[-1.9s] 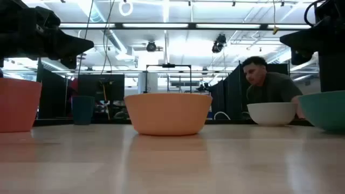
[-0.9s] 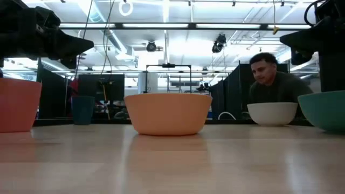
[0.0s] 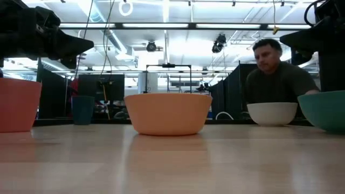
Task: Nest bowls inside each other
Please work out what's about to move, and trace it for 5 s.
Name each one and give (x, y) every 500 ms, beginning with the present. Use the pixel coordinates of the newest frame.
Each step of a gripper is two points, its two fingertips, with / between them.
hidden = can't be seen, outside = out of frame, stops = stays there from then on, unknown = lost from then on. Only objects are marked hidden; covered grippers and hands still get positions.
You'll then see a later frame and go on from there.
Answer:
robot's left gripper: (92, 45)/(92, 45) (93, 44)/(92, 44) (92, 42)/(92, 42) (91, 42)/(91, 41) (83, 46)/(83, 46) (81, 15)/(81, 15) (54, 15)/(54, 15) outside outside outside outside

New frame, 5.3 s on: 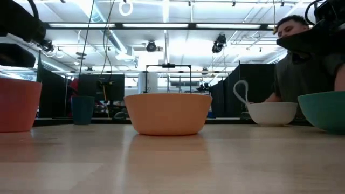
red bowl: hidden hidden (128, 59) (155, 81) (162, 85) (166, 88) (169, 102) (169, 108) stops
robot's left gripper: outside (86, 41)/(86, 41) (136, 64)/(136, 64) (155, 85)/(155, 85) (158, 88)/(158, 88) (163, 89)/(163, 89) (163, 96)/(163, 95) (159, 96)/(159, 93) (173, 67)/(173, 62) (170, 58)/(169, 53) (158, 47)/(157, 42)
robot's right gripper: (276, 44)/(276, 44) (276, 43)/(276, 43) (276, 42)/(276, 42) (276, 43)/(276, 43) (276, 43)/(276, 43) (276, 43)/(276, 43) (276, 43)/(276, 43) (276, 43)/(276, 43) (277, 44)/(277, 44) (281, 47)/(281, 47) (281, 38)/(281, 38)

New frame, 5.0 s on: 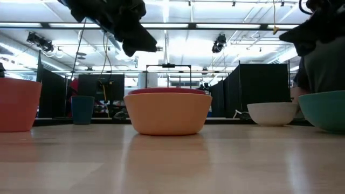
green ribbed bowl: (339, 111) (339, 111) (339, 111) (339, 111) (339, 111) (339, 112) (298, 89) (258, 66) (220, 55) (185, 59) (180, 61)
robot's left gripper: (158, 47)/(157, 42) (156, 51)/(155, 45) (156, 51)/(154, 46) (155, 50)/(153, 45) (155, 50)/(153, 45) (155, 50)/(152, 45) (154, 49)/(152, 43) (153, 42)/(152, 39) (136, 31)/(136, 30) (128, 37)/(128, 36) (129, 37)/(128, 35)
robot's right gripper: (281, 38)/(281, 38) (288, 35)/(288, 35) (305, 61)/(305, 61) (313, 80)/(312, 81) (316, 91)/(311, 96) (323, 106)/(317, 109) (316, 107)/(314, 108) (279, 80)/(279, 80) (218, 49)/(218, 49) (188, 53)/(188, 53) (185, 54)/(185, 54)

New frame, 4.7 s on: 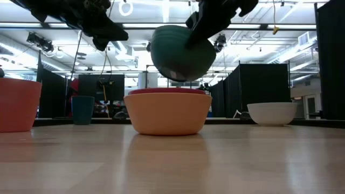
green ribbed bowl: (183, 53) (177, 68) (172, 77) (169, 79) (169, 79) (171, 79) (174, 79) (173, 82) (171, 88) (171, 92) (171, 95)
robot's right gripper: (187, 47)/(187, 47) (183, 64)/(183, 64) (181, 71)/(180, 71) (181, 69)/(177, 71) (180, 69)/(177, 70) (181, 63)/(180, 64) (182, 64)/(182, 64) (182, 63)/(180, 64) (181, 60)/(178, 64) (200, 61)/(200, 62) (240, 76)/(240, 76)

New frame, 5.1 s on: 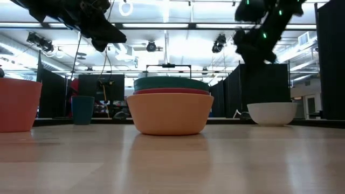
white ribbed bowl: (272, 114) (272, 114) (272, 114) (263, 108) (216, 68) (193, 56) (185, 62) (177, 68) (175, 71) (177, 71) (176, 85)
robot's right gripper: (244, 81)/(245, 81) (252, 98)/(258, 97) (260, 114)/(264, 112) (240, 97)/(240, 97) (204, 45)/(204, 45) (189, 57)/(189, 57) (187, 62)/(187, 62) (186, 58)/(183, 61) (185, 48)/(182, 52) (186, 51)/(186, 52) (186, 70)/(186, 70)

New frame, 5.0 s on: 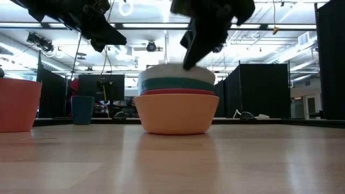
translucent pink bowl: hidden hidden hidden hidden hidden hidden hidden hidden (252, 25) (207, 39) (188, 54)
robot's right gripper: (186, 70)/(186, 70) (190, 65)/(188, 67) (240, 39)/(236, 43) outside outside outside outside outside (272, 57)/(272, 57) (204, 57)/(204, 57) (187, 71)/(187, 71)

